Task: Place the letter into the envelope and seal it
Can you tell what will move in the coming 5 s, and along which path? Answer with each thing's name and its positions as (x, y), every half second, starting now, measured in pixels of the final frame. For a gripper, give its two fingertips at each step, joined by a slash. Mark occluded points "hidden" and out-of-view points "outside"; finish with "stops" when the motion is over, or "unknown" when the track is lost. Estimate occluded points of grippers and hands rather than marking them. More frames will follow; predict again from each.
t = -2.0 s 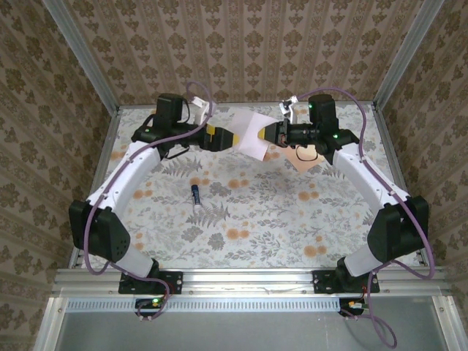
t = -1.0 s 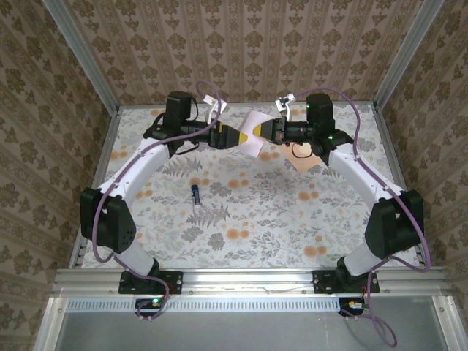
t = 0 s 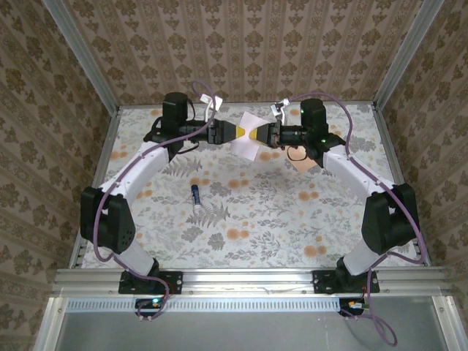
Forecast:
white folded letter: (250, 136) (251, 138) (250, 138) (249, 137) (249, 137) (248, 134) (247, 126) (249, 117) (248, 109) (253, 114) (242, 110)
robot's left gripper: (238, 131)/(244, 133) (242, 134)/(246, 136) (240, 141)/(245, 144) (240, 144)/(243, 145) (240, 145)/(241, 146) (239, 143)/(240, 143) (237, 135)/(237, 135) (241, 127)/(241, 127) (241, 121)/(241, 121) (246, 125)/(246, 125) (237, 122)/(237, 122)
robot's right gripper: (250, 136)/(250, 136) (249, 136)/(250, 136) (249, 136)/(249, 136) (249, 136)/(249, 136) (249, 136)/(249, 136) (250, 135)/(250, 135) (259, 126)/(267, 131) (265, 124)/(270, 129) (256, 129)/(260, 133) (252, 127)/(254, 129) (252, 127)/(253, 128)

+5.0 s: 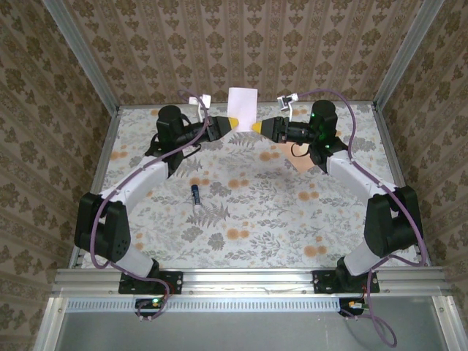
white folded letter: (242, 110) (242, 109) (241, 108) (241, 110) (239, 120) (238, 125) (240, 127) (244, 131) (244, 130) (242, 128) (236, 139)
robot's left gripper: (237, 122)/(237, 122) (236, 121)/(236, 121) (236, 121)/(236, 121) (231, 122)/(234, 121) (228, 113)/(230, 112) (229, 111)/(229, 111) (229, 113)/(229, 113) (235, 116)/(235, 116) (235, 115)/(235, 115) (232, 115)/(232, 115) (201, 124)/(212, 121)
robot's right gripper: (252, 127)/(253, 128) (250, 129)/(251, 131) (250, 129)/(250, 129) (250, 131)/(250, 131) (249, 141)/(249, 141) (248, 145)/(250, 146) (256, 129)/(259, 129) (252, 131)/(254, 132) (248, 134)/(248, 134) (248, 133)/(248, 133) (239, 139)/(240, 139)

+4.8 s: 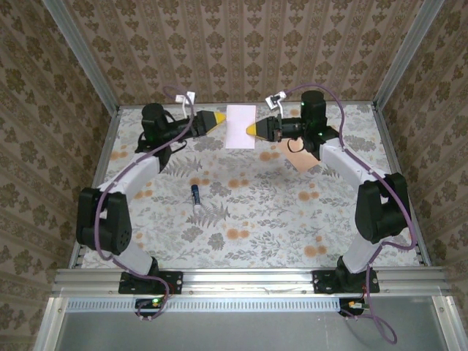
white folded letter: (241, 127) (230, 158) (224, 170) (228, 173) (230, 174) stops
robot's left gripper: (221, 120)/(224, 117) (187, 138)/(205, 137) (185, 158)/(204, 157) (187, 159)/(205, 156) (188, 158)/(206, 156) (188, 158)/(206, 155) (187, 156)/(205, 154) (184, 144)/(203, 144) (208, 131)/(229, 134) (232, 132)/(251, 138) (231, 125)/(249, 130)
robot's right gripper: (247, 132)/(247, 132) (234, 159)/(234, 159) (230, 170)/(230, 171) (231, 175)/(232, 175) (231, 174)/(236, 176) (229, 170)/(241, 176) (230, 164)/(246, 171) (244, 145)/(266, 151) (297, 123)/(317, 131) (314, 126)/(332, 133) (312, 128)/(328, 134)

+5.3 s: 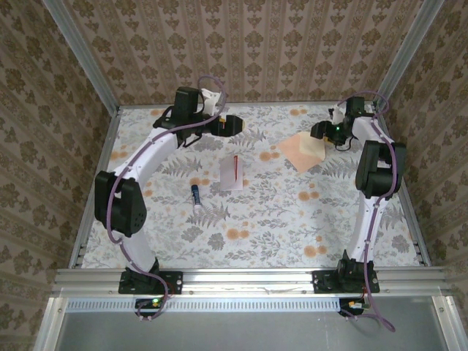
peach envelope: (302, 151) (301, 151) (298, 151) (294, 155) (285, 166) (275, 177) (270, 183) stops
robot's left gripper: (225, 122)/(243, 125) (226, 126)/(243, 129) (226, 127)/(243, 129) (224, 129)/(241, 131) (221, 132)/(238, 134) (216, 135)/(233, 138) (215, 137)/(232, 140) (212, 138)/(229, 140) (211, 138)/(228, 140) (211, 138)/(228, 140) (203, 135)/(221, 136)
robot's right gripper: (312, 134)/(324, 139) (316, 136)/(322, 138) (318, 139)/(318, 139) (314, 145)/(314, 145) (298, 152)/(298, 153) (293, 172)/(293, 173) (292, 176)/(292, 176) (289, 174)/(290, 174) (289, 174)/(290, 175) (288, 171)/(293, 174) (279, 150)/(300, 160)

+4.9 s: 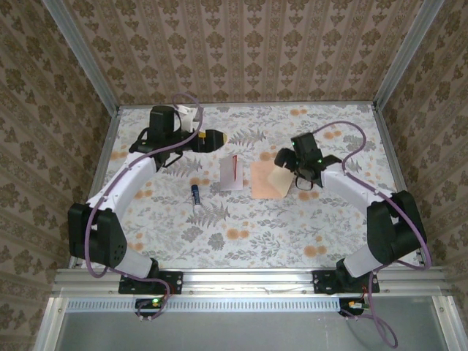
white folded letter: (232, 174) (232, 174) (232, 174) (232, 174) (225, 165) (219, 156) (213, 148) (213, 145) (211, 142) stops
robot's left gripper: (207, 136)/(224, 138) (164, 140)/(185, 132) (152, 149)/(172, 137) (153, 151)/(171, 139) (153, 152)/(171, 140) (173, 147)/(188, 141) (200, 147)/(214, 145) (204, 143)/(215, 141) (208, 137)/(214, 135) (210, 135)/(211, 135) (210, 131)/(210, 131)
robot's right gripper: (282, 159)/(302, 168) (245, 147)/(266, 155) (225, 164)/(246, 170) (223, 170)/(240, 174) (231, 173)/(231, 173) (227, 155)/(227, 155) (219, 149)/(219, 149) (219, 145)/(219, 145) (219, 145)/(219, 146) (219, 147)/(221, 148) (239, 131)/(248, 138)

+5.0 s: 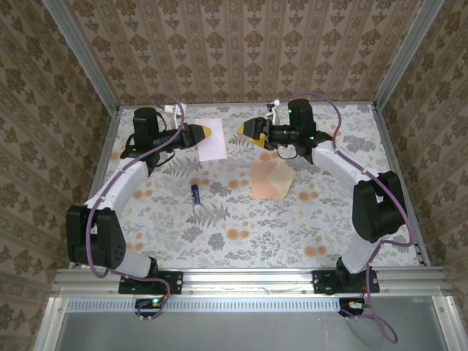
white folded letter: (211, 140) (213, 137) (216, 135) (216, 134) (217, 136) (230, 138) (256, 143) (276, 150) (285, 159) (288, 165) (289, 170)
robot's left gripper: (210, 132)/(210, 131) (215, 129)/(215, 129) (216, 127)/(216, 127) (214, 126)/(214, 126) (210, 125)/(214, 123) (187, 124)/(200, 120) (189, 138)/(211, 137) (212, 145)/(234, 147) (228, 153)/(248, 157) (239, 160)/(251, 162) (252, 163)/(252, 163)
robot's right gripper: (238, 131)/(248, 139) (230, 135)/(234, 140) (223, 138)/(225, 141) (224, 140)/(225, 141) (225, 141)/(225, 141) (237, 141)/(237, 142) (266, 146)/(266, 146) (281, 156)/(281, 156) (289, 164)/(290, 164) (292, 171)/(293, 171) (293, 175)/(293, 175)

